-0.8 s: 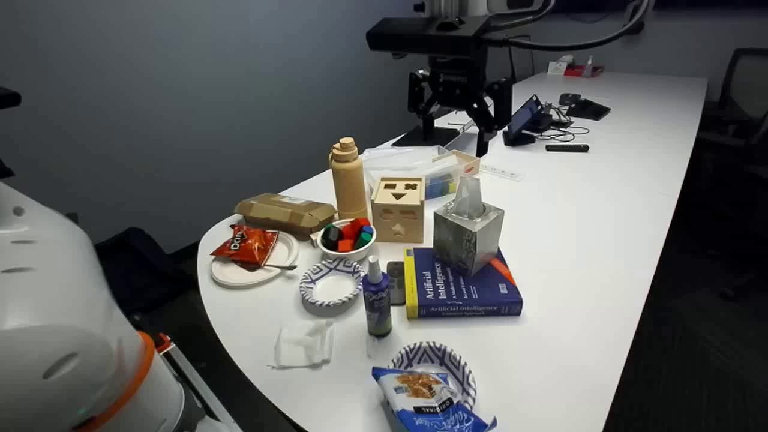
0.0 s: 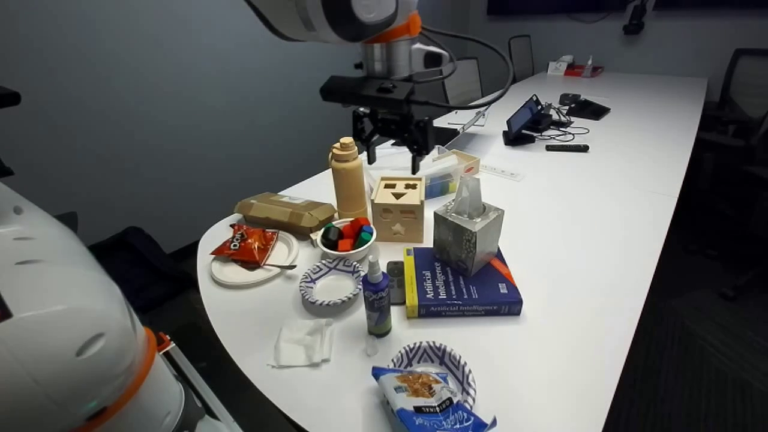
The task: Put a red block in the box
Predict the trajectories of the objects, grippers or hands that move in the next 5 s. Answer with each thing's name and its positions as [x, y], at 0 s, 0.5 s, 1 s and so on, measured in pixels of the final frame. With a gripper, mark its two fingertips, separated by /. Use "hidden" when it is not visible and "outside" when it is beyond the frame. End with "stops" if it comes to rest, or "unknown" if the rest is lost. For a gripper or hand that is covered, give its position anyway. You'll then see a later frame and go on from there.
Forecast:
red block: [349, 232] [349, 232] [349, 232] [349, 232] [349, 232] [349, 232] [349, 232] [348, 233] [345, 236] [348, 225] [356, 205]
gripper: [415, 173]/[374, 165] [359, 197]/[323, 194] [348, 223]/[314, 220] [348, 233]/[313, 230] [347, 240]/[312, 237] [353, 241]/[319, 238] [360, 242]/[326, 239] [356, 246]/[326, 243] [348, 249]/[335, 248] [348, 246]/[336, 245] [362, 219]/[349, 218]

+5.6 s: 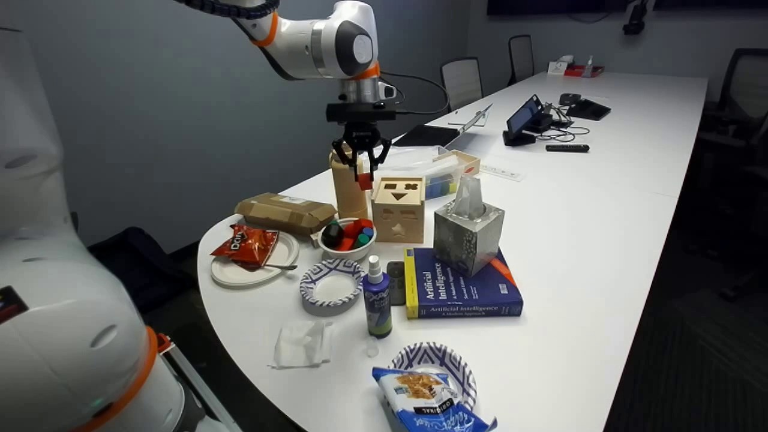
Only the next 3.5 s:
red block: [365, 181] [373, 181] [382, 181] [390, 181] [390, 182] [390, 182] [391, 190] [396, 219]
gripper: [372, 181]/[359, 181] [387, 182]/[376, 183] [399, 173]/[388, 174] [397, 178]/[385, 180] [396, 179]/[385, 180] [396, 180]/[386, 182] stops

